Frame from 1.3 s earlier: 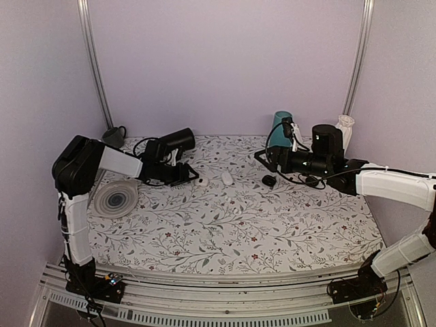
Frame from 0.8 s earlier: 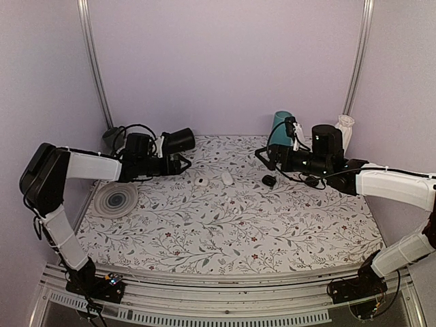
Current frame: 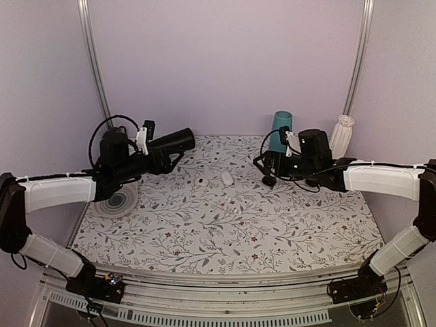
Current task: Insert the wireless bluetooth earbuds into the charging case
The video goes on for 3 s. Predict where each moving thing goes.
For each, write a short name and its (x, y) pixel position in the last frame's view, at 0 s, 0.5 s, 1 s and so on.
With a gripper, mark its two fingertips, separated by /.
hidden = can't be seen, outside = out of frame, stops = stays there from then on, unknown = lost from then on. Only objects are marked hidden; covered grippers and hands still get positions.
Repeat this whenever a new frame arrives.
robot's left gripper: (166, 152)/(183, 153) (150, 153)/(168, 153) (155, 152)/(172, 153) (157, 155)/(174, 156) (158, 155)/(175, 156) (160, 158)/(177, 159) (164, 162)/(180, 162)
robot's right gripper: (254, 161)/(275, 164) (247, 163)/(268, 165) (231, 170)/(253, 170) (225, 178)/(247, 177) (223, 180)/(243, 178) (235, 177)/(257, 174) (256, 176)/(278, 175)

